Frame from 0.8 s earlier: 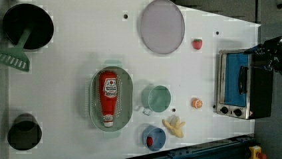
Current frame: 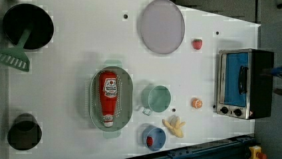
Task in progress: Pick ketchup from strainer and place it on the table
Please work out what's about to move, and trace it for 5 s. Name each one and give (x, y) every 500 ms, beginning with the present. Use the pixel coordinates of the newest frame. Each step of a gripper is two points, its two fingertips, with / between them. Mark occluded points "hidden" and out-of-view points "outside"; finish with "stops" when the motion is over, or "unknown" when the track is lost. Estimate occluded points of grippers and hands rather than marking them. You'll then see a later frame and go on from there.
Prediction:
red ketchup bottle: (108, 97) (108, 97) (108, 97) (108, 97) (108, 97) (108, 97) (107, 97) (112, 100) (127, 103) (154, 95) (194, 71)
black robot gripper: (262, 72)/(274, 91) (204, 89)/(217, 101) (147, 106)/(160, 112) (111, 112)/(125, 114) (106, 104)/(120, 105) (99, 99)/(115, 100) (99, 97)/(112, 98) (105, 100)/(117, 100) (118, 103)/(131, 104) (146, 93)/(159, 94) (186, 71)/(199, 71)

